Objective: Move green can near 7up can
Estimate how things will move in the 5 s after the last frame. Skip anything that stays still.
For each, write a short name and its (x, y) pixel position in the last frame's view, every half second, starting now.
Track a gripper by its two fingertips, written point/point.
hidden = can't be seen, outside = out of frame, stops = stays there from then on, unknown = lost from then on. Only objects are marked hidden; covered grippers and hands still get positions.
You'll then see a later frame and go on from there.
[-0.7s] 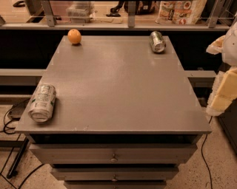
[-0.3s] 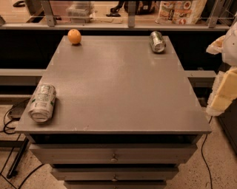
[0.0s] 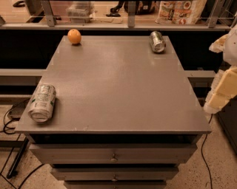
white robot gripper with yellow fingers: (209, 110)/(211, 49) (201, 97)/(222, 44) (196, 84)/(228, 37) (192, 75)/(228, 32) (174, 65)/(210, 29) (155, 54)/(189, 26) (149, 46)/(181, 24) (151, 44)/(182, 24) (150, 43)/(181, 23) (148, 41)/(178, 24) (145, 40)/(173, 24)

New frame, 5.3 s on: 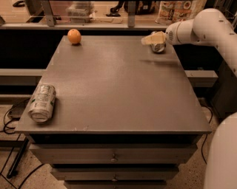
green can: (157, 42) (157, 42) (156, 42) (154, 40) (151, 36) (144, 26) (136, 28) (119, 45) (109, 55) (101, 60) (93, 65)
white robot gripper with yellow fingers: (143, 41)/(170, 27) (141, 44)/(167, 30) (143, 45)/(163, 34) (145, 44)/(159, 36) (146, 40)/(157, 34) (141, 33)/(151, 25) (133, 35)/(144, 27) (118, 53)/(128, 42) (108, 63)/(118, 51) (101, 68)/(111, 55) (93, 74)/(103, 59)

